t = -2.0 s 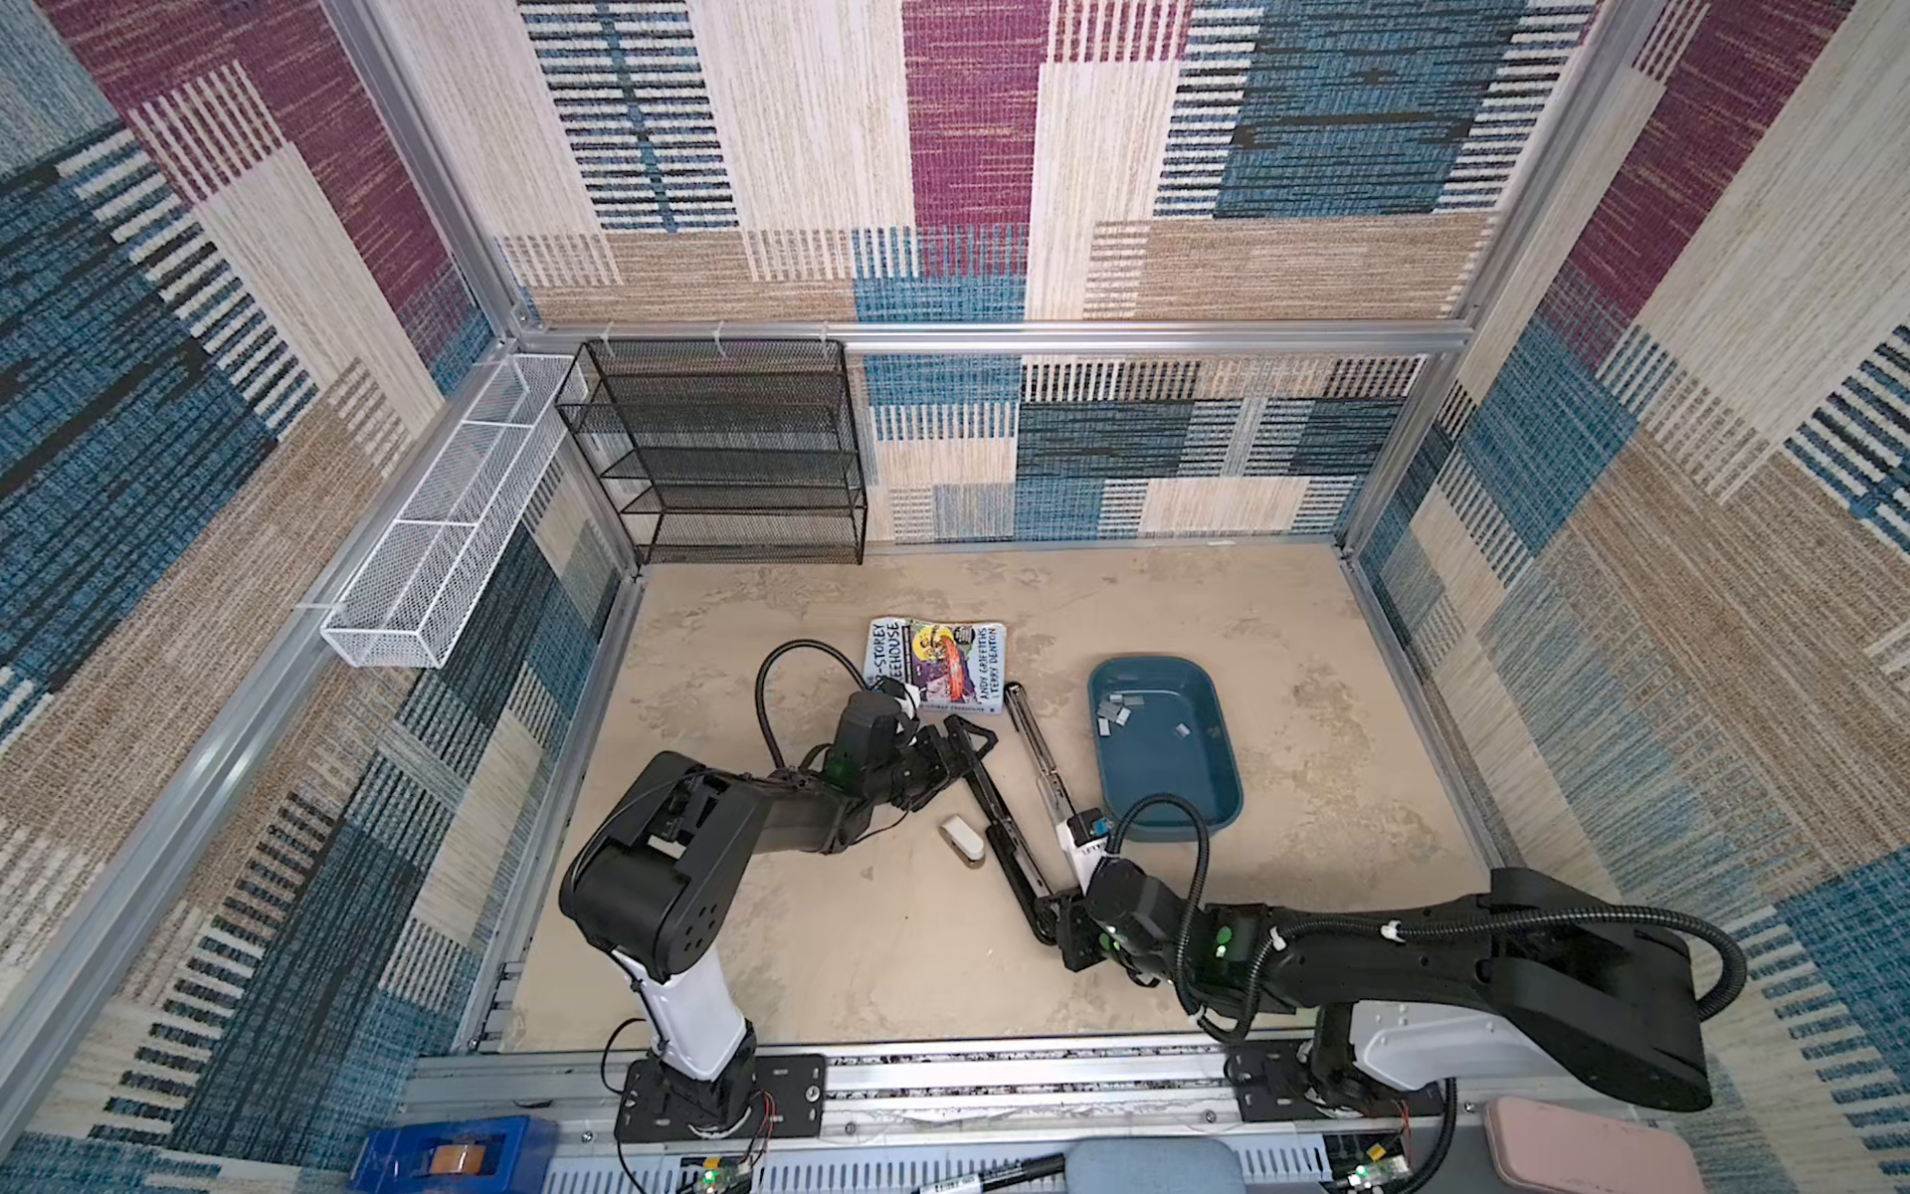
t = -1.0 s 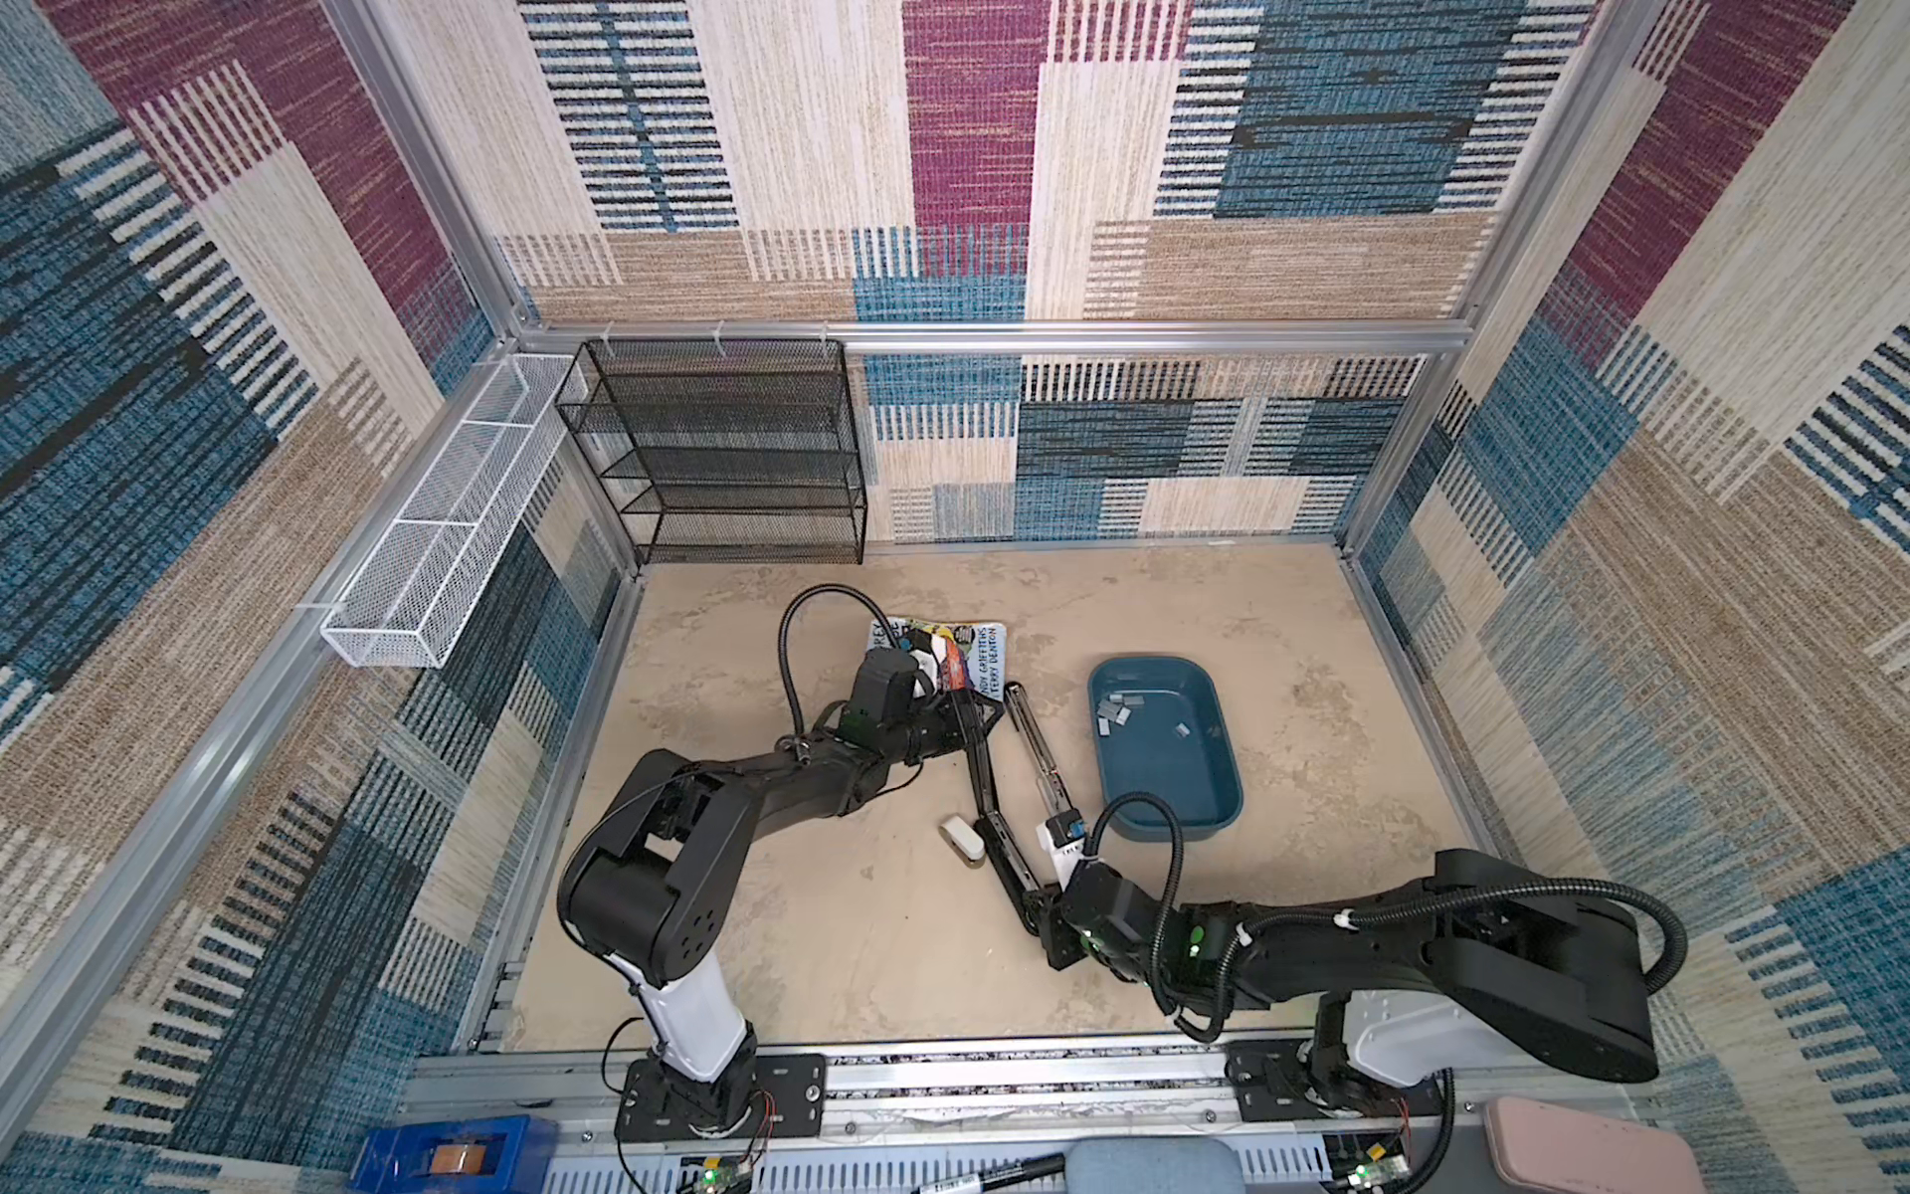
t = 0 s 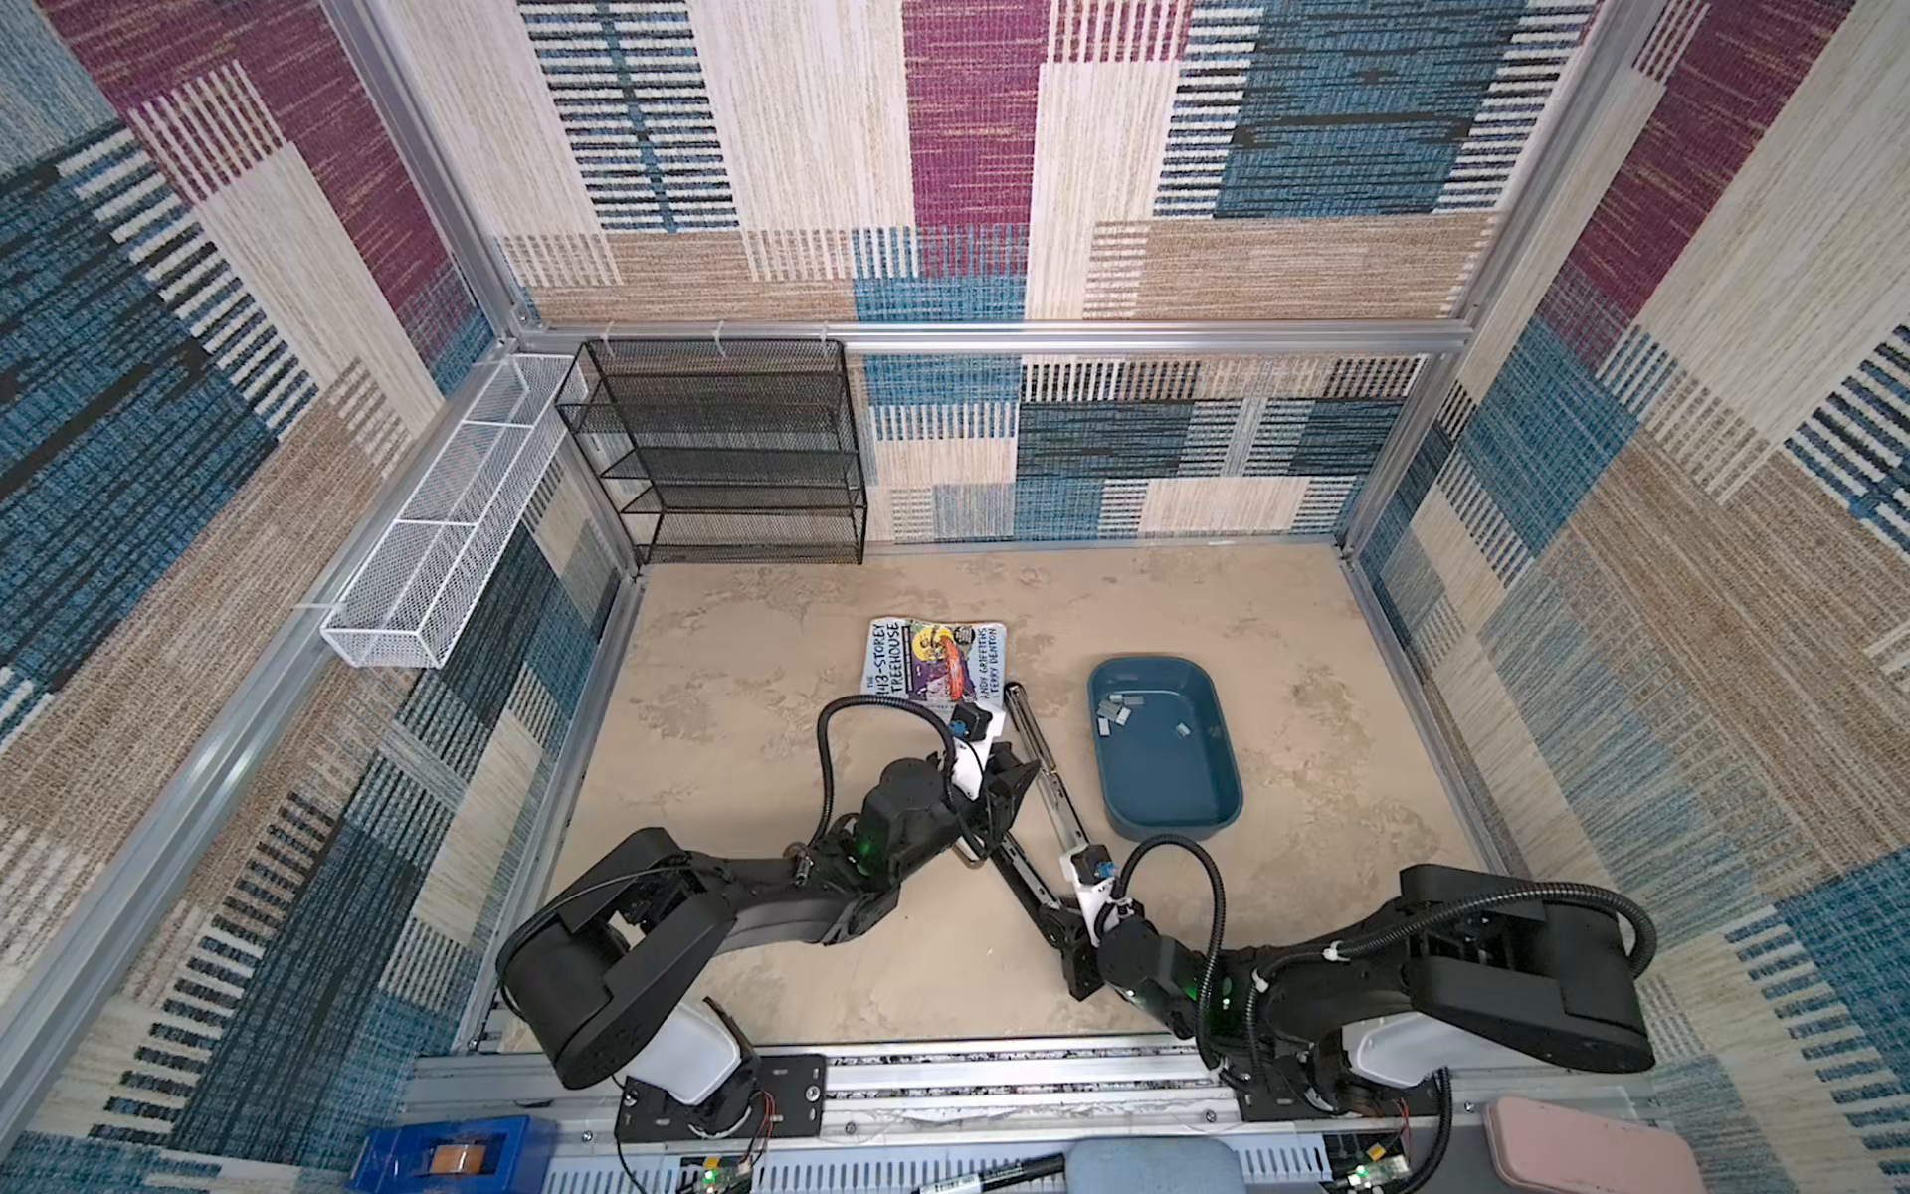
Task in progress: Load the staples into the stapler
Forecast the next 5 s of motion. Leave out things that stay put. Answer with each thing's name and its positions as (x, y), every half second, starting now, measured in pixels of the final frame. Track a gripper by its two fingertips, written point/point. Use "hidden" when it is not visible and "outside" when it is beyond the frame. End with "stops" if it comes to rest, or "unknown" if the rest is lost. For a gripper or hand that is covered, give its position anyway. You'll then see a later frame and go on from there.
robot's left gripper: (1009, 749)/(1038, 768) (1037, 788)/(1067, 819) (1041, 805)/(1079, 852) (1021, 814)/(1069, 873) (1017, 807)/(1071, 873) (1011, 777)/(1072, 834) (987, 792)/(1048, 839) (982, 796)/(1044, 838) (984, 775)/(1050, 818) (967, 749)/(1042, 781) (952, 756)/(1025, 781)
robot's right gripper: (1045, 911)/(1056, 905) (1047, 913)/(1058, 906) (1055, 915)/(1066, 909) (1066, 914)/(1083, 905) (1066, 909)/(1083, 900) (1059, 871)/(1082, 862) (1043, 862)/(1058, 857) (1038, 869)/(1050, 866) (1042, 857)/(1067, 851) (1083, 860)/(1114, 857) (1067, 861)/(1097, 858)

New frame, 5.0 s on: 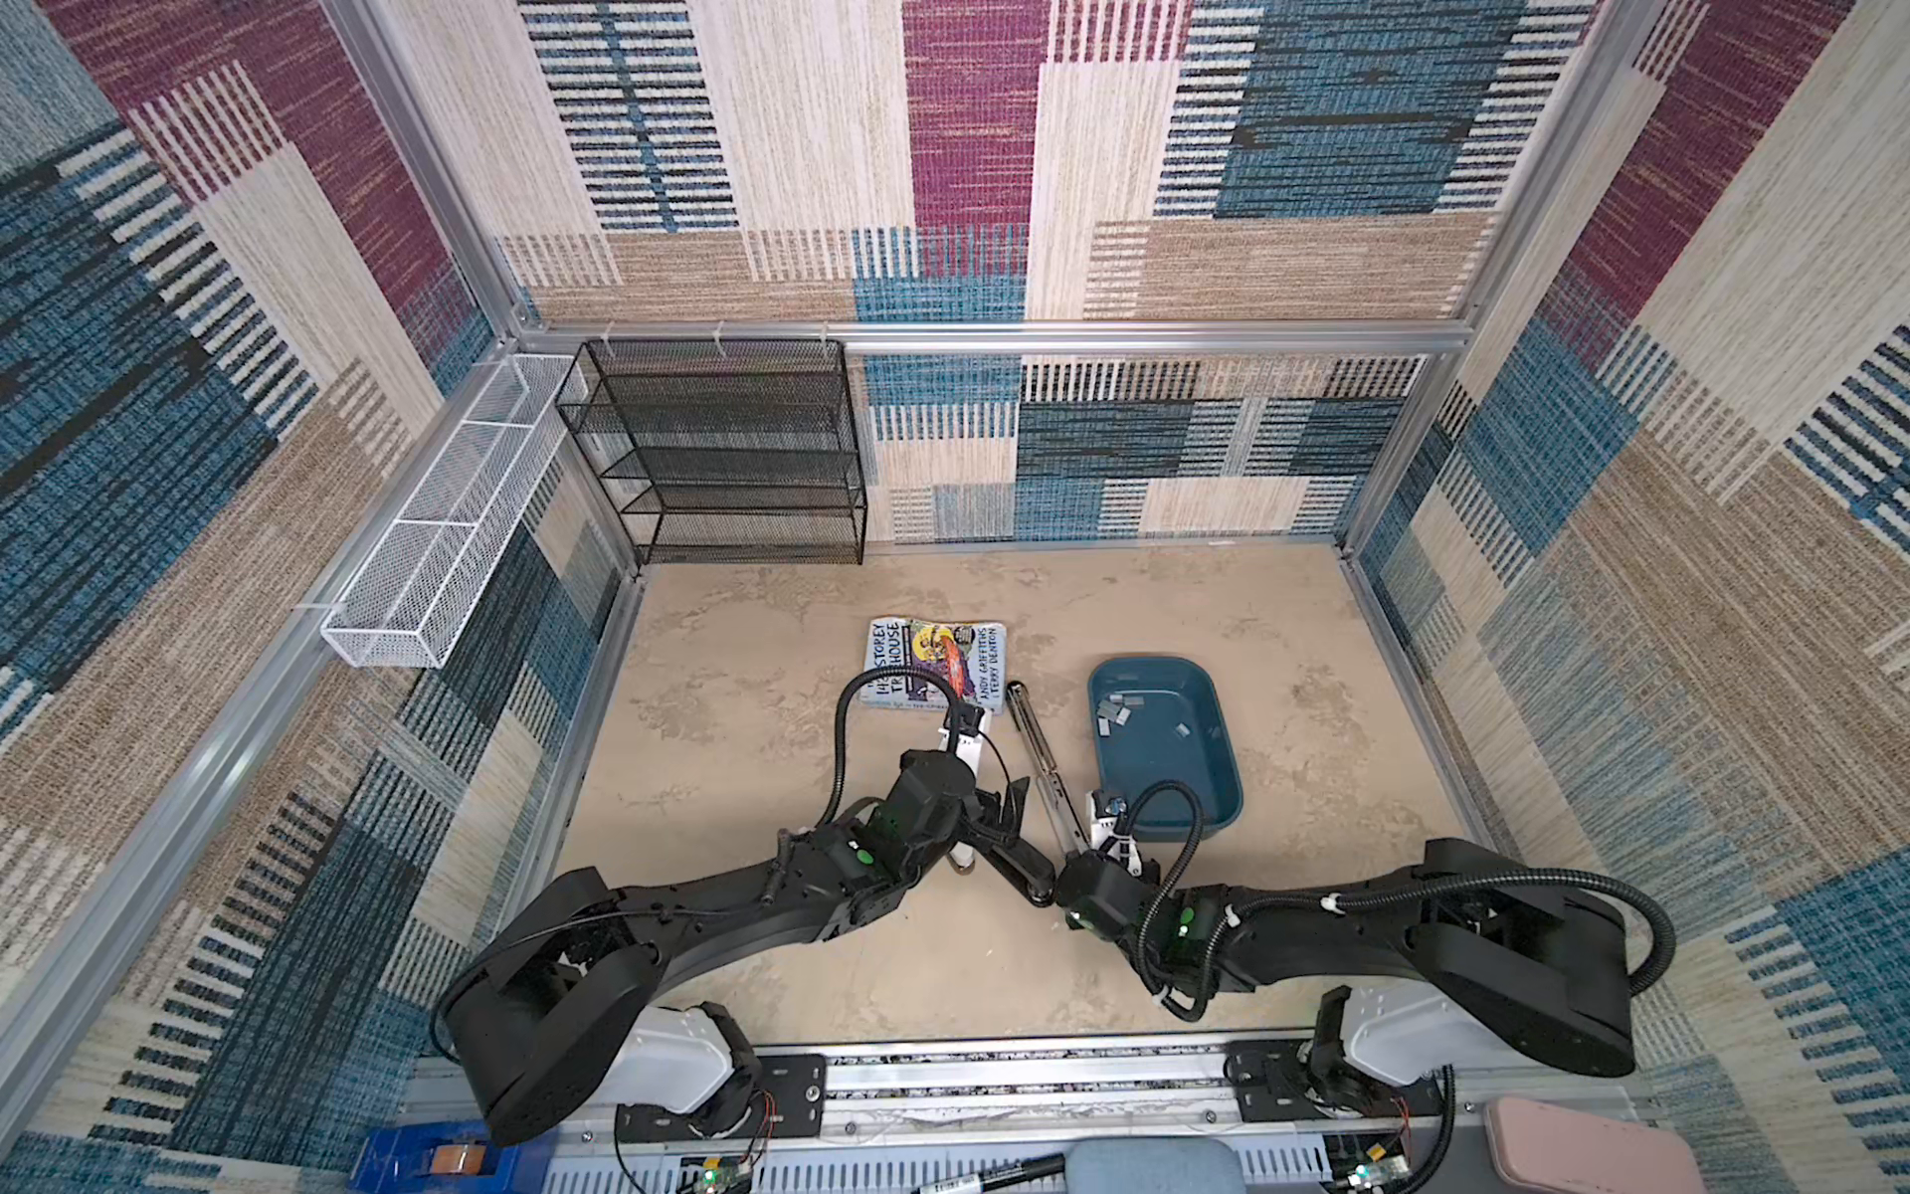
robot's left gripper: (952, 756)/(1025, 781) (947, 752)/(1016, 765) (962, 752)/(1028, 760) (992, 736)/(1049, 733) (1021, 721)/(1071, 715) (1027, 710)/(1073, 699) (1014, 709)/(1046, 703) (1045, 734)/(1071, 738) (1045, 756)/(1069, 767) stops

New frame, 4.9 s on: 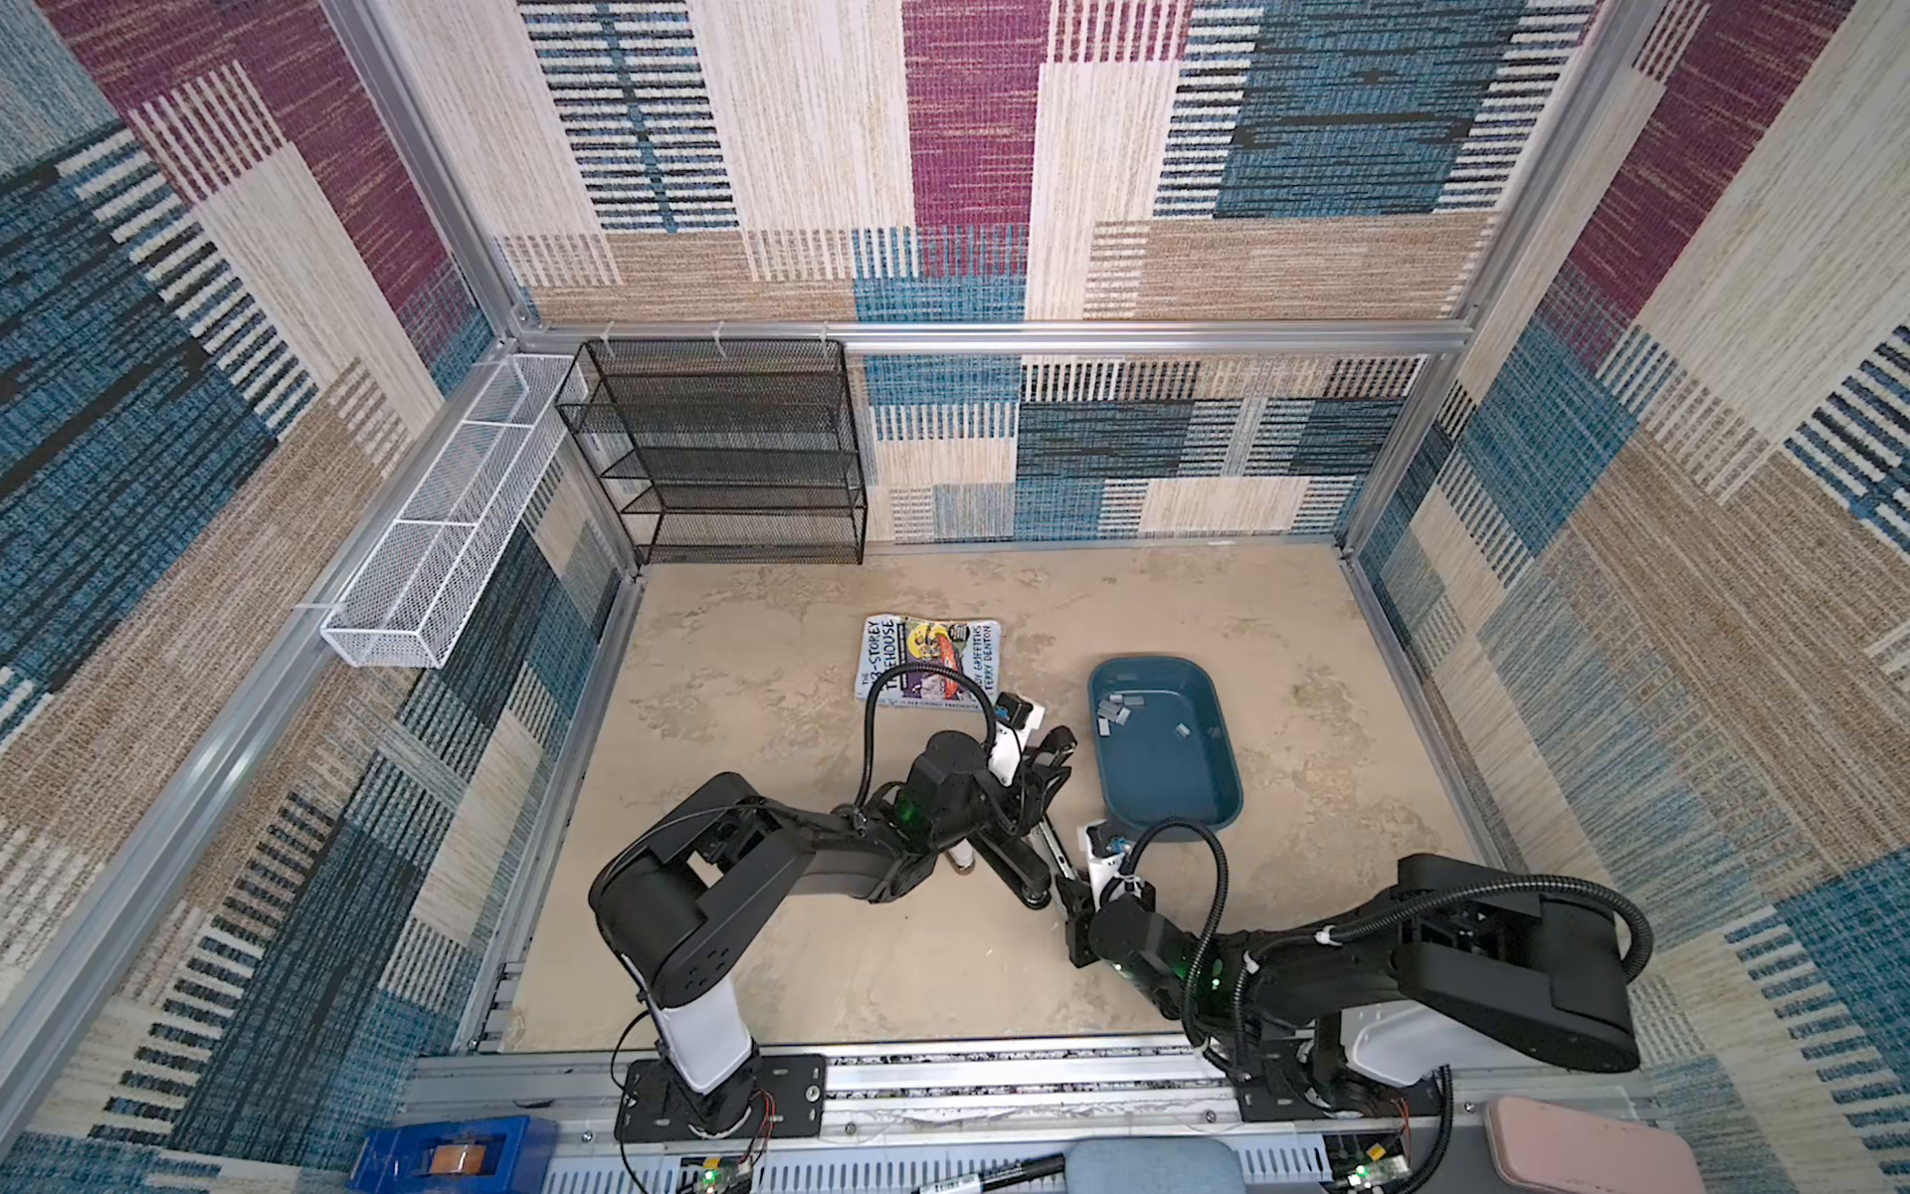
robot's left gripper: (1044, 754)/(1071, 772) (1045, 758)/(1090, 799) (1042, 770)/(1088, 816) (1042, 771)/(1088, 822) (1047, 786)/(1088, 844) (1054, 796)/(1088, 864) (1054, 783)/(1089, 852) (1042, 747)/(1089, 804) (1038, 760)/(1081, 804) (1035, 782)/(1078, 823) (1038, 779)/(1080, 821)

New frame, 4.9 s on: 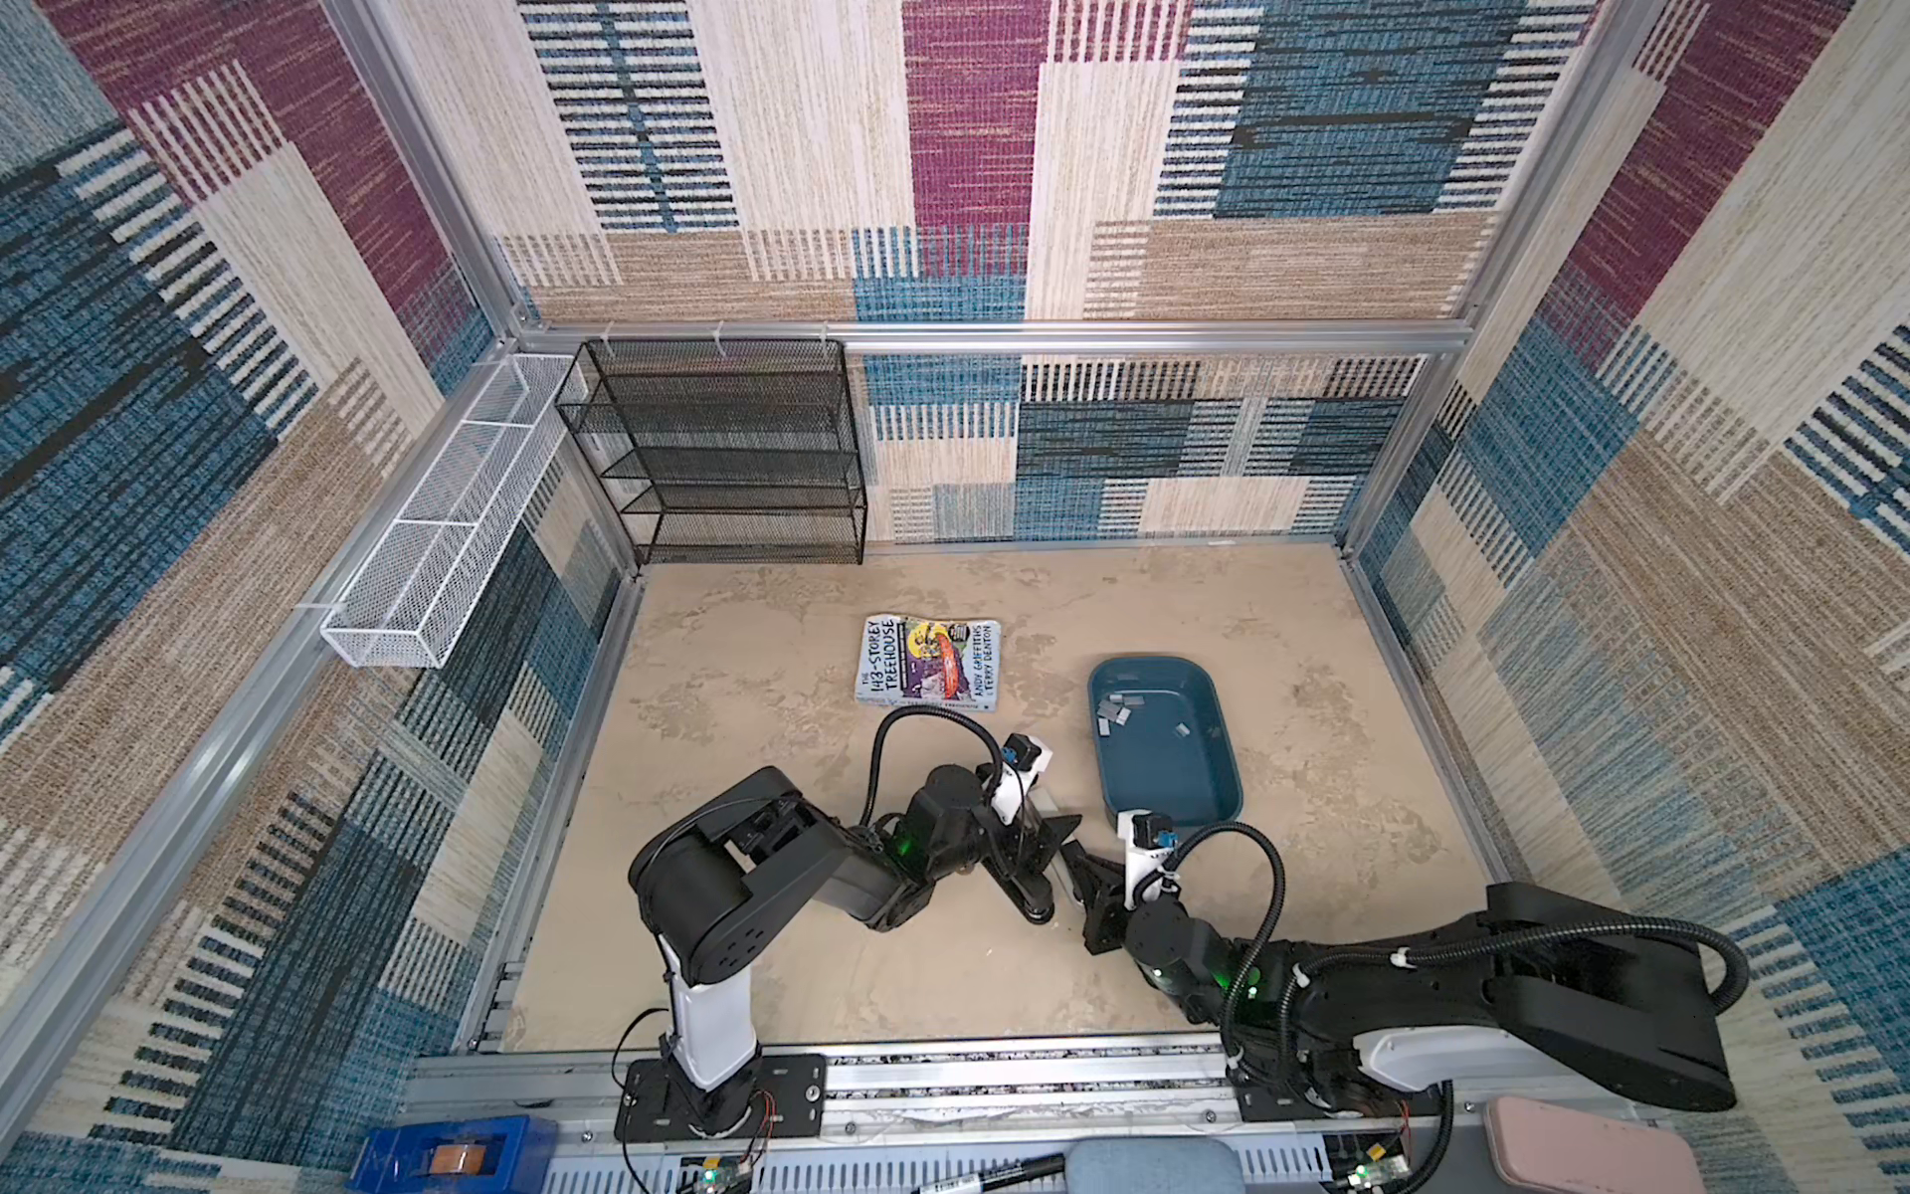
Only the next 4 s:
robot's left gripper: (1038, 780)/(1080, 821) (1039, 753)/(1084, 796) (961, 686)/(1035, 720) (801, 704)/(886, 716) (729, 730)/(804, 730) (723, 706)/(798, 711) (717, 722)/(792, 719) stops
robot's right gripper: (1076, 867)/(1085, 865) (1081, 846)/(1114, 842) (1121, 666)/(1204, 685) (1306, 686)/(1387, 725) (1298, 701)/(1375, 736) (1253, 679)/(1331, 694) (1234, 698)/(1311, 703) stops

